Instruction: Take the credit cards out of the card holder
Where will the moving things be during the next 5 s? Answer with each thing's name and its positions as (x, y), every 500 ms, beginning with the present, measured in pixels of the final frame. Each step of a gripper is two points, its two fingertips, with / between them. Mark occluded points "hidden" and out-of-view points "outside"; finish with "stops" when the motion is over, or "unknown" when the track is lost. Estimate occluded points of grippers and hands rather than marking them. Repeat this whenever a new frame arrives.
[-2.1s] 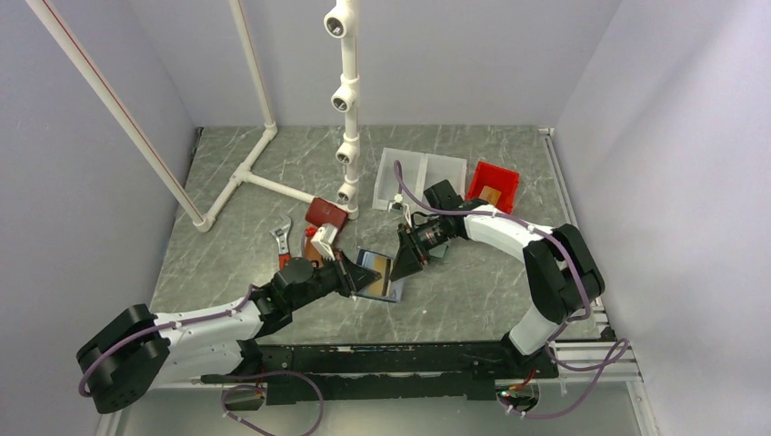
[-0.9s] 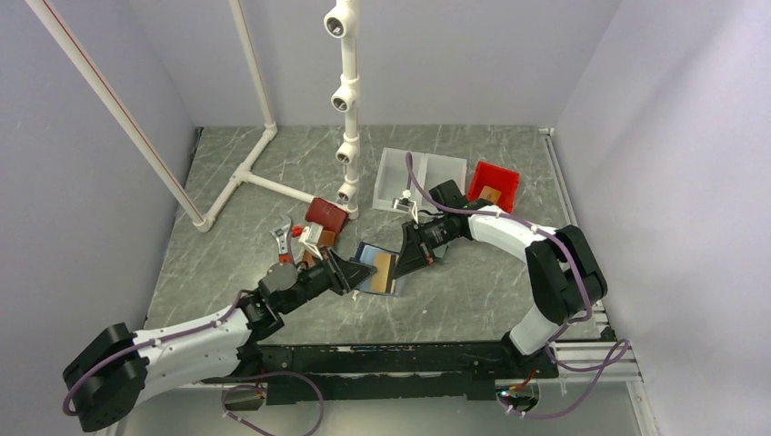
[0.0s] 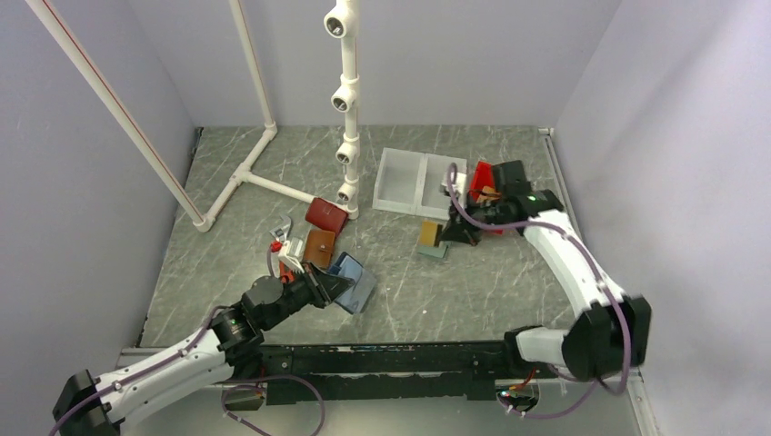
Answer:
blue card holder: (353, 283) (356, 290) (358, 290) (363, 288) (385, 285) (388, 287) (384, 291) stops
gold card with dark stripe: (431, 234) (474, 204) (484, 202) stops
robot's left gripper: (353, 280)/(353, 280) (360, 287)/(360, 287) (362, 288)/(362, 288) (367, 288)/(367, 288) (393, 276)/(393, 276) (380, 283)/(380, 283) (357, 288)/(366, 285) (348, 281)/(368, 279) (369, 287)/(381, 285) (376, 287)/(387, 285) (376, 289)/(387, 287)
robot's right gripper: (440, 237)/(440, 237) (492, 202)/(492, 202) (499, 194)/(500, 185) (490, 207)/(492, 191) (443, 267)/(442, 245) (435, 278)/(433, 257) (428, 284)/(426, 263) (411, 288)/(411, 280) (403, 291)/(403, 290) stops

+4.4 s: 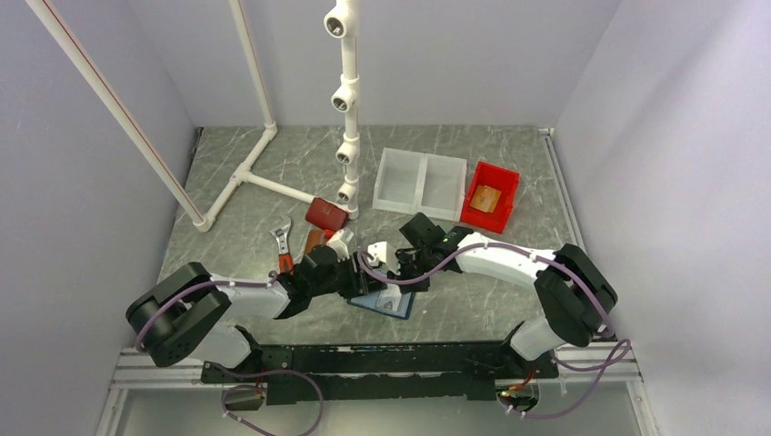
silver card: (390, 295) (390, 295) (389, 295) (387, 296) (379, 297) (373, 297) (360, 295) (375, 297) (380, 299) (389, 297) (405, 263)
robot's left gripper: (376, 287)/(386, 286) (376, 288)/(387, 286) (378, 291)/(388, 289) (380, 291)/(380, 291) (369, 292)/(369, 292) (358, 293)/(358, 293) (351, 296)/(351, 296) (366, 290)/(366, 290) (379, 293)/(379, 293) (384, 296)/(384, 296) (349, 278)/(369, 287)
robot's right gripper: (402, 292)/(402, 291) (402, 290)/(402, 289) (400, 289)/(400, 288) (397, 289)/(397, 288) (390, 289)/(390, 284) (390, 291)/(391, 282) (401, 300)/(401, 284) (401, 296)/(400, 278) (400, 294)/(399, 278) (399, 289)/(398, 288) (417, 259)/(417, 259)

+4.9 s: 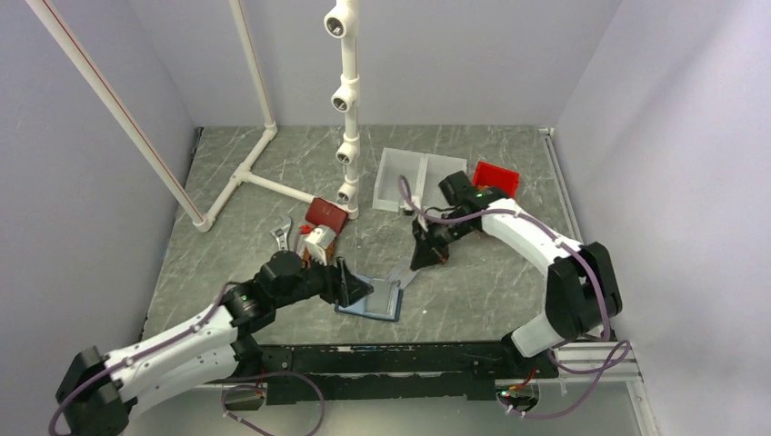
silver card: (404, 275) (418, 176) (405, 177) (397, 183) stops
robot's left gripper: (354, 279)/(372, 288) (320, 292)/(344, 294) (312, 298)/(336, 299) (311, 299)/(336, 299) (314, 298)/(338, 297) (329, 299)/(351, 298) (345, 299)/(366, 297) (361, 293)/(383, 293) (361, 294)/(389, 298) (358, 294)/(388, 299) (362, 294)/(396, 297)
robot's right gripper: (411, 267)/(411, 267) (429, 175)/(429, 175) (413, 173)/(413, 173) (404, 179)/(404, 179) (414, 162)/(422, 155) (422, 193)/(432, 180) (443, 247)/(454, 226) stops

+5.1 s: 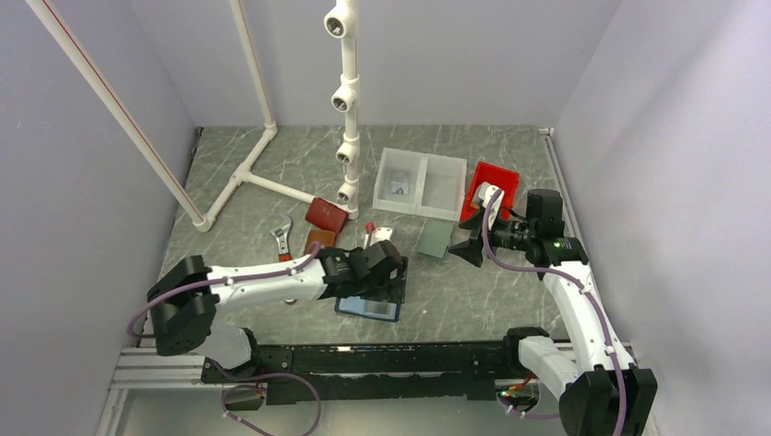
robot's left gripper: (370, 291)/(402, 296) (368, 298)/(392, 303) (370, 297)/(391, 302) (371, 298)/(388, 300) (375, 299)/(388, 300) (379, 300)/(391, 301) (380, 301)/(393, 300) (372, 302)/(387, 301) stops
robot's right gripper: (449, 248)/(459, 226) (449, 249)/(459, 226) (449, 250)/(458, 228) (449, 251)/(458, 229) (435, 262)/(440, 241) (403, 284)/(403, 283) (398, 284)/(398, 283) (397, 285)/(397, 284) stops

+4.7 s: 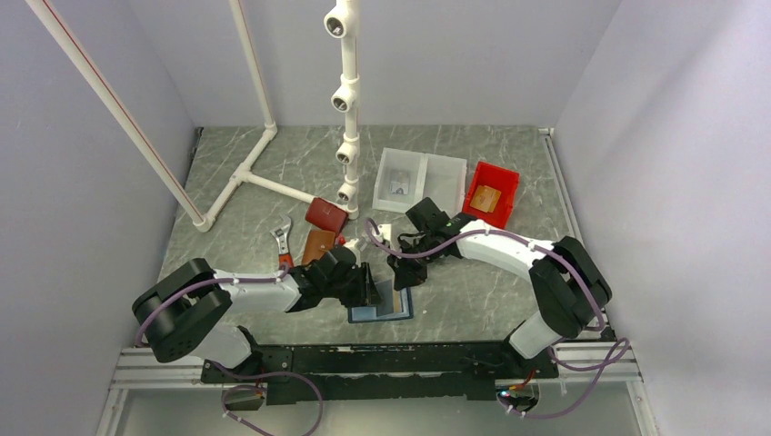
blue card holder: (379, 301) (380, 301) (381, 301) (381, 302) (380, 302) (379, 302) (376, 302) (372, 294) (371, 285) (373, 281) (374, 277)
black card: (384, 299) (385, 299) (385, 299) (382, 298) (375, 298) (369, 300) (365, 300) (367, 293) (371, 285) (374, 281) (375, 278)
tan gold card: (392, 299) (392, 299) (393, 299) (393, 299) (392, 299) (391, 299) (387, 299) (384, 293) (386, 288) (389, 284) (391, 280)
robot's left gripper: (375, 303)/(383, 302) (376, 303)/(383, 303) (376, 304)/(383, 303) (375, 305)/(390, 303) (373, 307)/(390, 304) (362, 304)/(369, 303) (364, 301)/(364, 301) (361, 293)/(361, 293) (368, 292)/(368, 292) (367, 284)/(367, 284) (371, 281)/(371, 281)
robot's right gripper: (395, 288)/(395, 286) (395, 291)/(395, 289) (397, 294)/(397, 292) (391, 296)/(391, 294) (381, 300)/(382, 299) (383, 297)/(383, 295) (383, 297)/(384, 295) (381, 296)/(381, 294) (385, 278)/(384, 272) stops

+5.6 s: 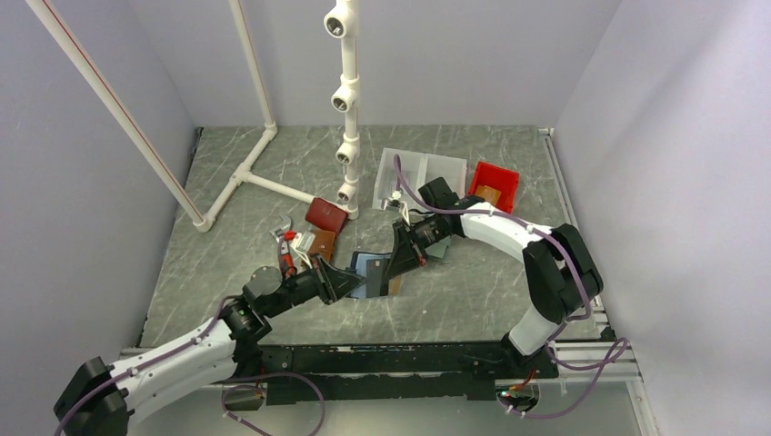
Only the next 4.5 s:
blue card holder: (375, 275) (363, 281) (352, 287) (350, 290) (351, 290) (352, 290) (367, 285) (385, 279) (381, 287) (377, 290)
black card: (377, 278) (397, 255) (418, 231) (437, 198) (440, 184) (442, 190) stops
tan gold card: (389, 278) (376, 286) (362, 294) (358, 298) (359, 299) (361, 299) (376, 293) (395, 286) (392, 288) (389, 289)
robot's left gripper: (364, 278)/(365, 278) (352, 279)/(352, 279) (348, 285)/(348, 285) (353, 288)/(353, 288) (353, 288)/(353, 288) (355, 288)/(355, 288) (362, 287)/(362, 287) (392, 269)/(392, 269) (369, 280)/(370, 280) (334, 293)/(344, 291)
robot's right gripper: (385, 276)/(385, 276) (391, 275)/(391, 275) (421, 240)/(421, 240) (446, 197)/(446, 197) (447, 183)/(447, 183) (454, 178)/(460, 174) (454, 189)/(463, 181) (443, 236)/(448, 226) (435, 244)/(438, 234) (427, 255)/(429, 244)

